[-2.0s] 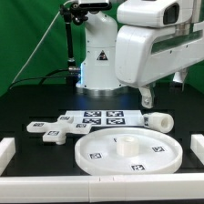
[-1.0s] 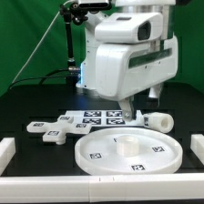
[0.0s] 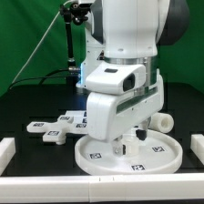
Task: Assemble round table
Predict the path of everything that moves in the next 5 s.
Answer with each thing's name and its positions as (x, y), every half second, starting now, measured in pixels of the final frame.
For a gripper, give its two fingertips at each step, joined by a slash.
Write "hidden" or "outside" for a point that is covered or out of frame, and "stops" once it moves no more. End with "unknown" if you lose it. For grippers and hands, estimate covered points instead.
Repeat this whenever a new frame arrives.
white round tabletop: (128, 152) (128, 153) (127, 153) (132, 154) (142, 157) (146, 158) stops
gripper: (121, 154)/(139, 141) (119, 156)/(137, 143) (123, 153)/(134, 145) (135, 153)/(146, 145) (143, 158)/(154, 149) (140, 160)/(156, 147) (134, 134)/(153, 124) (152, 121)/(174, 114) (150, 120)/(180, 115) (157, 122)/(185, 117) (155, 120)/(183, 114)

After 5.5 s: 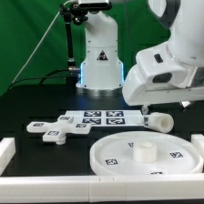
white cylindrical table leg: (156, 122) (156, 122) (156, 122) (156, 122) (156, 122) (154, 106) (152, 103) (151, 104) (150, 105) (144, 110) (147, 113)
gripper: (150, 113)/(177, 110) (150, 119)/(177, 116) (149, 127)/(175, 123) (152, 128)/(172, 126) (154, 127)/(171, 125) (149, 110)/(166, 103) (148, 113)/(166, 105) (147, 98)/(166, 92) (141, 99)/(162, 94) (131, 101)/(153, 99) (141, 103)/(162, 100)

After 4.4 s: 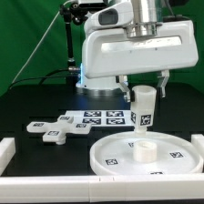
white round tabletop: (146, 158) (146, 158) (146, 158) (145, 157) (139, 155) (137, 155) stops
white cylindrical table leg: (143, 109) (147, 113) (149, 116) (148, 121) (142, 126) (137, 127) (135, 127) stops
gripper: (133, 101)/(155, 98) (138, 102)/(159, 100) (141, 106)/(163, 104) (140, 111)/(161, 108) (136, 116)/(157, 113) (128, 116)/(150, 114) (120, 114)/(153, 111) (114, 108)/(149, 105) (116, 112)/(150, 108) (122, 115)/(155, 107) (117, 120)/(149, 112)

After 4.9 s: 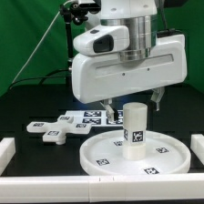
white round tabletop: (135, 156) (135, 156) (136, 156) (142, 156) (145, 156) stops
white cylindrical table leg: (135, 127) (135, 127) (135, 127) (140, 128) (143, 128) (145, 129) (146, 129) (149, 129) (146, 129) stops
gripper: (117, 120)/(150, 111) (125, 119)/(145, 114) (125, 119)/(146, 114) (128, 117)/(151, 116) (133, 116)/(153, 118) (140, 115)/(153, 119) (145, 115)/(149, 120) (151, 115)/(150, 120) (150, 112)/(155, 121) (145, 114)/(163, 119) (137, 116)/(168, 116)

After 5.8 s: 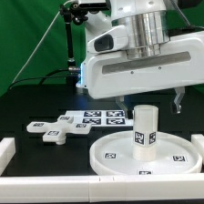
gripper: (134, 118)/(171, 113) (134, 120)/(169, 113) (136, 122)/(164, 113) (142, 125)/(157, 115) (148, 125)/(150, 116) (152, 126)/(142, 117) (152, 127)/(141, 119) (149, 126)/(142, 120) (145, 126)/(148, 119) (137, 126)/(150, 121) (136, 125)/(156, 122)

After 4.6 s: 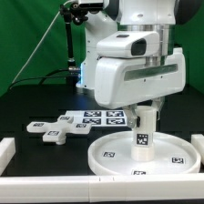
gripper: (136, 126)/(151, 121) (136, 125)/(156, 122) (133, 124)/(157, 124) (134, 123)/(156, 124) (136, 123)/(154, 125) (142, 121)/(151, 126) (140, 121)/(154, 127) (135, 122)/(165, 125) (132, 124)/(167, 123) (136, 127)/(172, 122) (135, 128)/(167, 121)

